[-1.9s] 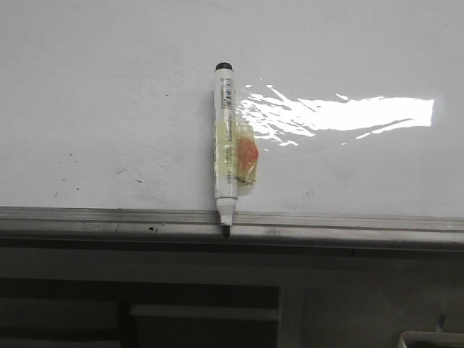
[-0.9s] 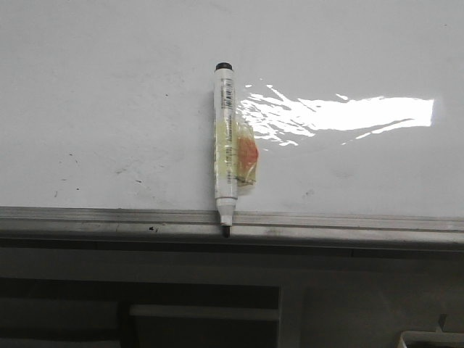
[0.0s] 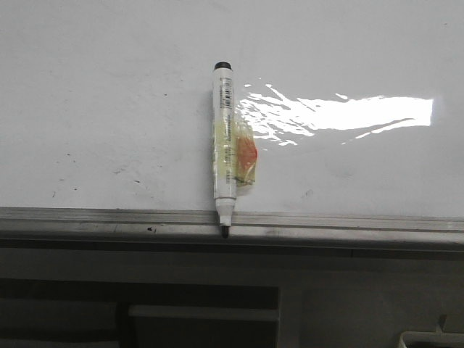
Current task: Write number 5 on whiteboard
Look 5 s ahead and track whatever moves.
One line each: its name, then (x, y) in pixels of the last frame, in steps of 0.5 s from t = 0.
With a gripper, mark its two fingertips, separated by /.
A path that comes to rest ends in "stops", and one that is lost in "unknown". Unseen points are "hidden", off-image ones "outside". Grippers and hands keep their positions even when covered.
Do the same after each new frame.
white marker with taped red magnet: (228, 149) (228, 149) (228, 149) (228, 149) (228, 149) (228, 133) (220, 73) (231, 87) (235, 99) (265, 88) (312, 63)
left gripper: outside outside outside outside (265, 138)/(255, 190) (260, 136)/(236, 179) (174, 109)/(181, 151) (179, 112)/(180, 162) (184, 116)/(183, 169) outside outside
right gripper: outside outside outside outside outside outside outside (316, 49)/(302, 30) (245, 115)/(242, 84) (247, 115)/(248, 83) (299, 71)/(298, 46)

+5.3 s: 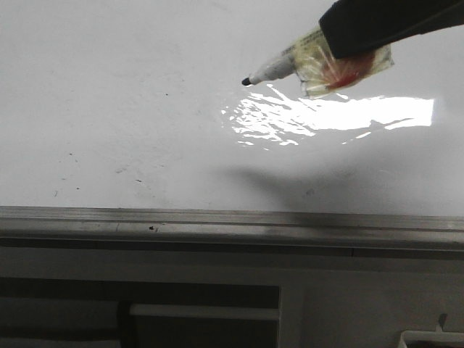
white marker with taped red magnet: (340, 47) (325, 46) (315, 52) (327, 85) (359, 109) (363, 145) (340, 145) (330, 103) (325, 64) (320, 67) (376, 55)
right gripper: (330, 45)/(328, 23) (314, 43)/(313, 25) (303, 48)/(303, 32) (313, 80)/(314, 64) (345, 103)/(346, 86) (350, 138)/(351, 120) (323, 140)/(325, 122) (315, 98)/(315, 81) (311, 57)/(311, 42) (307, 59)/(307, 43) (364, 46)/(365, 30)

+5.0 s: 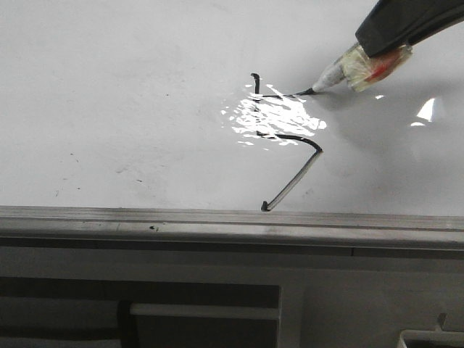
white marker with taped red magnet: (376, 55) (370, 0) (276, 97) (252, 107) (243, 100) (224, 61) (198, 59) (176, 95) (177, 100) (180, 99) (186, 101)
left gripper: outside outside (126, 98)/(137, 169) (186, 130)/(192, 183) (182, 129)/(189, 179) (180, 106)/(189, 144) (175, 94)/(185, 135) (181, 101)/(182, 155) (199, 109)/(187, 157) (203, 110)/(190, 155) (203, 106)/(192, 153)
right gripper: (364, 46)/(365, 30) outside (259, 99)/(254, 63) (236, 123)/(231, 82) (231, 125)/(226, 83) outside outside outside outside outside outside

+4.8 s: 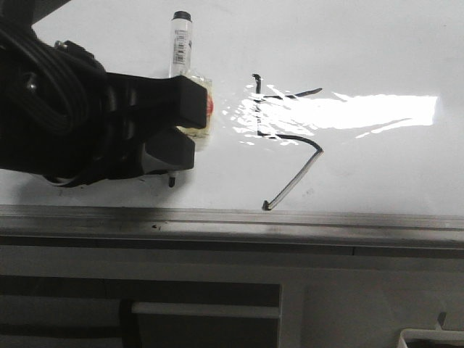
white marker with taped red magnet: (180, 99) (194, 104) stops
left gripper: (202, 109)/(190, 154) (204, 102)/(194, 152) (207, 94)/(210, 145) (207, 74)/(231, 126) outside outside outside outside outside outside outside

